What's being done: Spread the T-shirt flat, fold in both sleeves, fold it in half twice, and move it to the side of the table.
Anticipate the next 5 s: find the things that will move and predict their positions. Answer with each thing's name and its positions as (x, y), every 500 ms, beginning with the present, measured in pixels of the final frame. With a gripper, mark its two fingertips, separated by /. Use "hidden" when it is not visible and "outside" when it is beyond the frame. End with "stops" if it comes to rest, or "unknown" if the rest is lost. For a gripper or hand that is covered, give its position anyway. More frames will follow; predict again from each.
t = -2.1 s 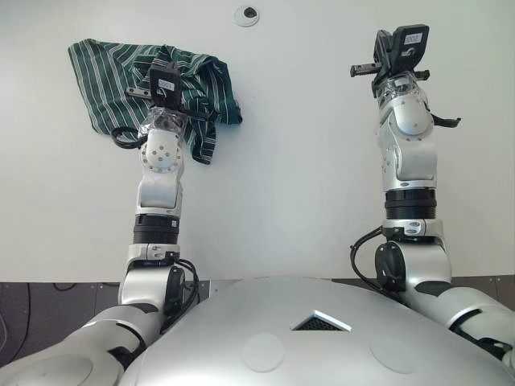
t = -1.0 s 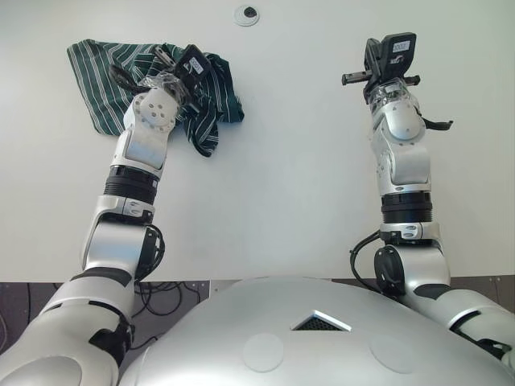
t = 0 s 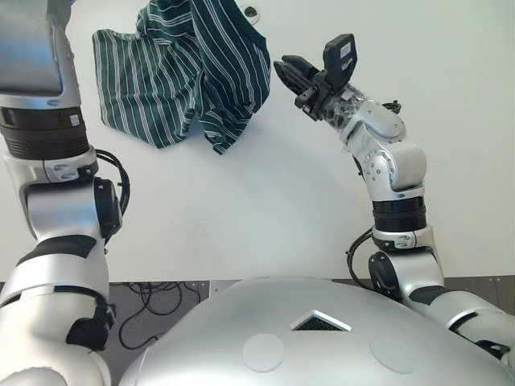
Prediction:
green striped T-shirt: (189, 64) (197, 60) (207, 49) (230, 28) (256, 8) (264, 6) (257, 67) (258, 157) (259, 170) stops
left gripper: outside outside outside outside outside outside outside (178, 183)/(176, 196) (188, 142)/(192, 160) (186, 70)/(197, 77) (207, 94)/(212, 98)
right gripper: (274, 63)/(283, 56) (264, 81)/(277, 70) (266, 82)/(275, 76) outside outside outside outside (342, 220)/(341, 207) (342, 174)/(340, 160) (330, 97)/(337, 91) (326, 102)/(332, 97)

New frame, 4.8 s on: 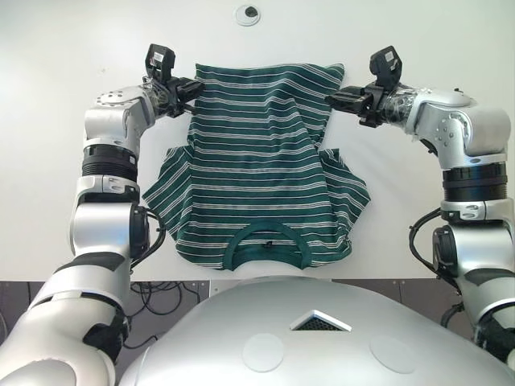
green striped T-shirt: (259, 170) (261, 176) (262, 179) (262, 180) (262, 180) (262, 180) (257, 169) (252, 160) (253, 159) (255, 157) (258, 151)
left gripper: (198, 82)/(203, 86) (221, 111)/(225, 115) (226, 126)/(230, 131) (203, 118)/(211, 126) (202, 117)/(210, 121) (215, 123)/(218, 127) (188, 88)/(192, 92) (170, 65)/(174, 69) (182, 90)/(186, 94) (181, 117)/(186, 121) (160, 145)/(170, 152)
right gripper: (325, 100)/(332, 95) (327, 105)/(332, 100) (328, 109)/(332, 103) (326, 111)/(332, 104) (320, 113)/(326, 108) (320, 113)/(326, 108) (310, 117)/(317, 110) (302, 118)/(310, 110) (306, 105)/(312, 100) (320, 88)/(326, 84) (351, 63)/(358, 61)

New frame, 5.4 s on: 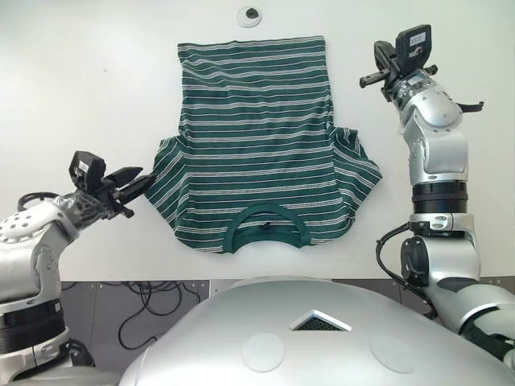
left gripper: (143, 168)/(156, 176) (148, 186)/(152, 191) (174, 179)/(178, 184) (200, 172)/(205, 177) (205, 156)/(210, 161) (203, 153)/(208, 158) (211, 156)/(216, 161) (211, 157)/(216, 162) (159, 169)/(172, 181) (174, 179)/(177, 205) (189, 190)/(190, 205)
right gripper: (376, 43)/(383, 42) (372, 51)/(379, 49) (373, 87)/(379, 84) (374, 122)/(378, 120) (369, 166)/(373, 162) (368, 178)/(372, 173) (340, 179)/(344, 173) (314, 189)/(320, 183) (344, 172)/(352, 156) (352, 214)/(352, 195) (341, 212)/(341, 201)

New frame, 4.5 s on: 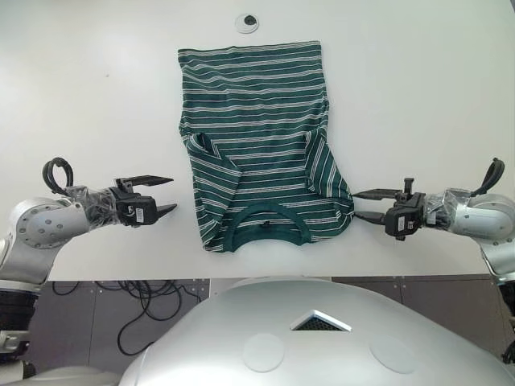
green striped T-shirt: (260, 142) (259, 143) (259, 142) (257, 131) (255, 120) (254, 111) (253, 106) (254, 104) (260, 126) (265, 153) (265, 148)
left gripper: (174, 179)/(177, 205) (189, 190)/(190, 205) (199, 190)/(198, 197) (192, 148)/(193, 155) (185, 106)/(188, 113) (177, 68)/(182, 75) (168, 38)/(175, 42) (184, 66)/(190, 70) (218, 149)/(218, 154) (229, 163)/(230, 168) (244, 131)/(246, 136)
right gripper: (352, 214)/(352, 195) (341, 212)/(341, 201) (331, 202)/(332, 197) (329, 160)/(332, 153) (327, 117)/(331, 109) (325, 85)/(330, 77) (324, 69)/(330, 63) (309, 91)/(314, 86) (294, 157)/(296, 152) (289, 184)/(291, 180) (262, 184)/(264, 179)

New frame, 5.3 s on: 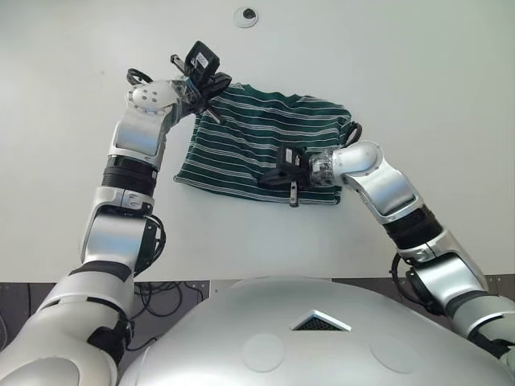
green striped T-shirt: (266, 142) (270, 138) (262, 133) (262, 132) (262, 131) (262, 130) (260, 124) (258, 115) (254, 98) (268, 99) (336, 103)
left gripper: (227, 75)/(231, 79) (237, 150)/(238, 154) (223, 112)/(224, 117) (225, 129)/(224, 140) (227, 147)/(225, 164) (229, 165)/(225, 188) (217, 148)/(215, 163) (209, 124)/(209, 131) (211, 63)/(215, 70) (185, 11)/(198, 18) (171, 30)/(181, 34)
right gripper: (257, 183)/(260, 178) (292, 105)/(295, 101) (296, 141)/(299, 135) (303, 157)/(304, 147) (309, 173)/(309, 159) (315, 190)/(315, 170) (313, 166)/(314, 154) (309, 136)/(313, 129) (306, 87)/(312, 81) (321, 59)/(330, 55) (367, 49)/(375, 47)

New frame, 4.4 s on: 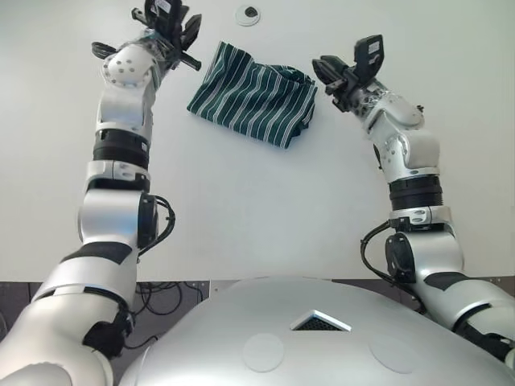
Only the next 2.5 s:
green striped T-shirt: (254, 98) (322, 102) (390, 107) (445, 110) stops
left gripper: (188, 7)/(201, 14) (174, 26)/(184, 31) (159, 46)/(167, 47) (150, 63)/(157, 62) (166, 70)/(171, 69) (175, 74)/(180, 74)
right gripper: (312, 61)/(321, 56) (358, 51)/(366, 48) (403, 42)/(411, 40) (433, 36)/(441, 36) (404, 48)/(411, 48) (386, 55)/(393, 55)

